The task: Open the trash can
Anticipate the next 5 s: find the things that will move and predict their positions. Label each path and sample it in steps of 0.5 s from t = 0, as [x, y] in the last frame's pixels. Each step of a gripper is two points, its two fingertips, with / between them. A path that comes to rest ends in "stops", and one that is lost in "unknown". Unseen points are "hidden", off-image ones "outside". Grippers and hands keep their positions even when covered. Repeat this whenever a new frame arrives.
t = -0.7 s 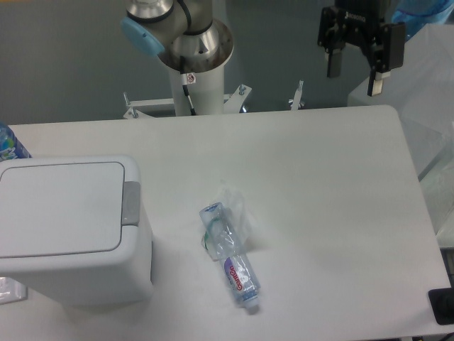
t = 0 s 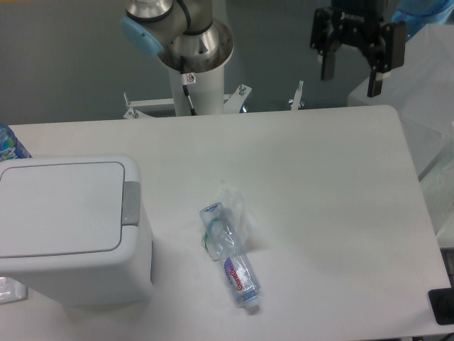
white trash can lid: [60, 209] [60, 209] [60, 209] [60, 209] [60, 209] [60, 209] [60, 209] [60, 209] [60, 209] [60, 209] [34, 200]
gripper: [374, 91]/[331, 77] [347, 120]/[290, 109] [278, 173]/[217, 163] [220, 206]/[162, 198] [204, 211]/[148, 205] [196, 213]/[141, 206] [193, 216]/[138, 209] [189, 219]/[135, 212] stops

